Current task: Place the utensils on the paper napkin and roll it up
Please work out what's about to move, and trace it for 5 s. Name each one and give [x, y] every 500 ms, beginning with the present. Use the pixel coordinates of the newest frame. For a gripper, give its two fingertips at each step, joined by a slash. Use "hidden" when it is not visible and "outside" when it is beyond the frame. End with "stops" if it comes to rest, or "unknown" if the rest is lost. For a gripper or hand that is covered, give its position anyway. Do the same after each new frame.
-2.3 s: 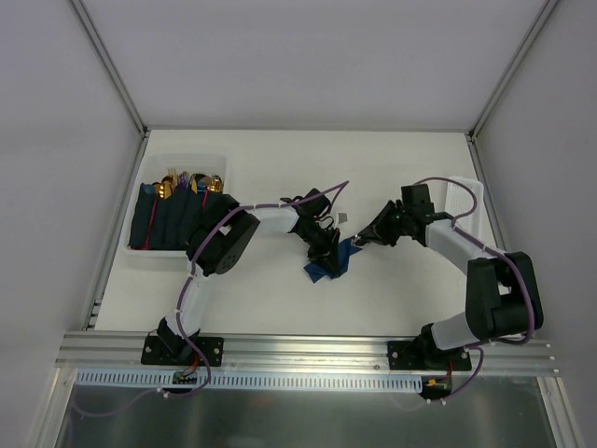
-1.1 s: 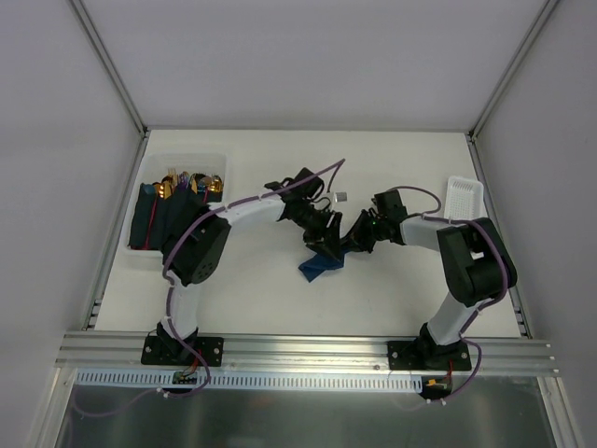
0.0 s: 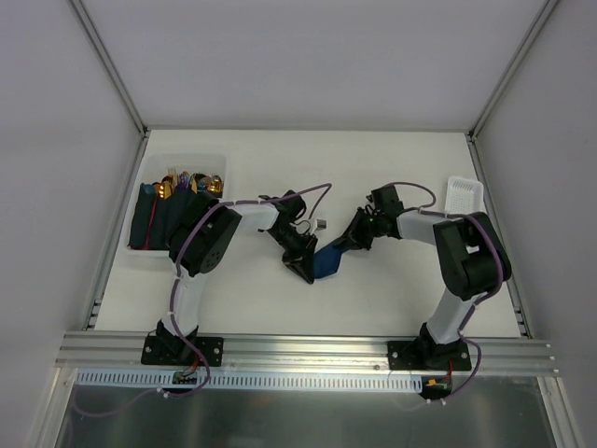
blue napkin roll with silver utensils: [328, 258] [325, 257] [322, 257] [321, 256] [322, 255] stops
robot's left gripper: [311, 281]/[312, 281] [313, 269]/[316, 269] [322, 256]/[324, 256] [318, 264]/[319, 264] [317, 265]/[318, 265] [317, 265]/[317, 264] [311, 259]/[314, 258] [299, 244]/[308, 244] [310, 254]/[319, 257] [312, 256]/[315, 257] [314, 256]/[316, 256]
robot's right gripper: [335, 246]/[335, 246] [334, 245]/[334, 245] [333, 244]/[333, 244] [331, 241]/[331, 242] [337, 226]/[344, 229] [321, 251]/[326, 254] [320, 254]/[322, 256] [320, 254]/[322, 256] [321, 254]/[322, 256] [322, 255]/[323, 256] [329, 251]/[338, 258]

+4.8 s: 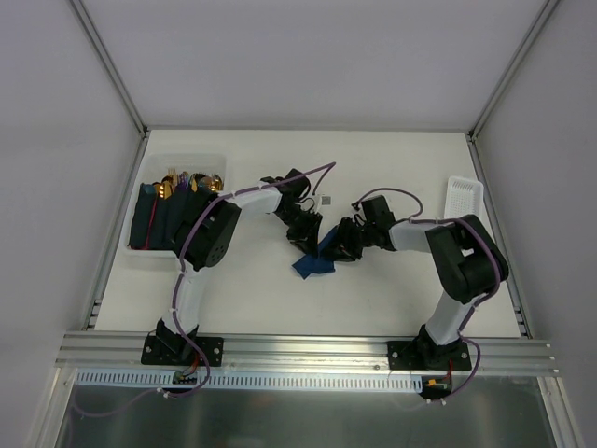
blue napkin roll with silver utensils: [318, 254] [322, 250] [325, 248] [326, 245] [327, 237] [330, 229] [329, 229] [329, 224] [329, 217] stops
robot's left gripper: [314, 257]/[316, 257] [317, 255]/[319, 254] [322, 252]/[323, 252] [322, 251]/[323, 250] [323, 243]/[324, 242] [326, 235]/[327, 234] [324, 239]/[324, 238] [321, 238]/[324, 235] [323, 240]/[324, 238] [323, 250]/[324, 249] [324, 248]/[324, 248]
robot's right gripper: [322, 254]/[328, 258] [338, 242]/[352, 252] [334, 241]/[347, 253] [331, 239]/[342, 251] [331, 222]/[337, 234] [332, 217]/[335, 226] [331, 221]/[331, 222] [332, 211]/[332, 212] [330, 206]/[330, 207] stops

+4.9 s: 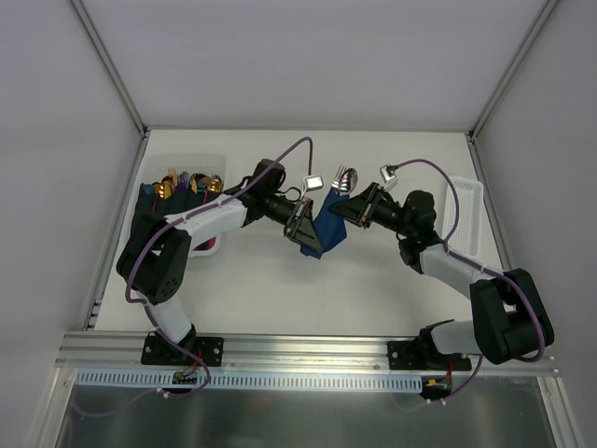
blue napkin roll with silver utensils: [329, 217] [320, 203] [308, 186] [306, 186] [307, 189] [309, 186] [311, 183] [312, 180] [312, 179] [315, 176] [306, 180]
robot's left gripper: [324, 250]/[324, 249] [318, 235]/[318, 235] [306, 218]/[307, 219] [306, 220]/[307, 220] [309, 223]/[310, 224] [313, 221]/[314, 221] [318, 221]/[319, 221] [320, 218]/[320, 218] [317, 218]/[319, 218] [296, 212]/[299, 214] [298, 199]/[298, 200]
robot's right gripper: [329, 206]/[330, 206] [332, 197]/[338, 202] [343, 195]/[348, 198] [312, 202]/[321, 206] [306, 195]/[317, 201] [304, 194]/[316, 199] [307, 199]/[316, 204] [307, 196]/[310, 199] [308, 196]/[309, 196] [311, 192]/[312, 193] [299, 201]/[299, 201]

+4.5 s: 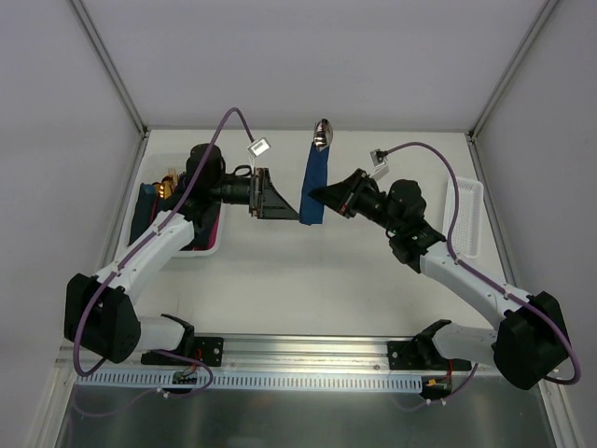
blue napkin roll with silver utensils: [315, 175] [306, 180] [297, 184] [291, 187] [290, 187] [288, 195] [247, 185] [176, 177] [155, 186] [147, 200] [148, 207]
robot's left gripper: [296, 212]/[299, 214] [298, 199]/[298, 200] [297, 198]/[298, 196] [298, 196]/[299, 193] [299, 194]/[299, 194] [296, 202]/[296, 202] [256, 192]/[257, 192] [183, 179]/[184, 179] [142, 188]/[143, 188] [148, 209]/[150, 209] [153, 216]/[154, 215]
robot's right gripper: [311, 192]/[312, 193] [299, 201]/[299, 201] [295, 201]/[296, 201] [289, 205]/[290, 205] [289, 205]/[290, 205] [288, 207]/[293, 207] [296, 204]/[306, 205] [298, 211]/[310, 212] [296, 218]/[308, 221] [294, 222]/[306, 225] [293, 223]/[305, 226]

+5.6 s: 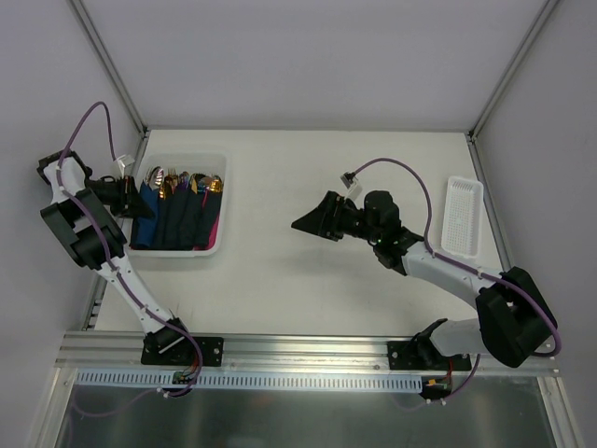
robot's left gripper: [153, 215]/[155, 214] [149, 209]/[151, 209] [148, 217]/[150, 217] [151, 216]/[153, 216] [151, 217]/[156, 215] [144, 212]/[152, 209] [133, 205]/[140, 204] [143, 199]/[145, 199] [147, 211]/[148, 211] [145, 213]/[146, 212] [130, 200]/[138, 198]

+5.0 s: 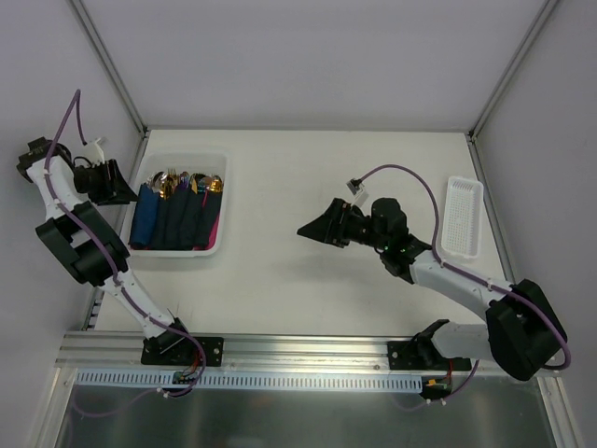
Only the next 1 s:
robot's left gripper: [130, 200]/[138, 197] [163, 175]/[184, 178] [252, 182]/[274, 195]
robot's right gripper: [298, 231]/[310, 234] [314, 229]/[330, 230] [350, 221]/[376, 222]

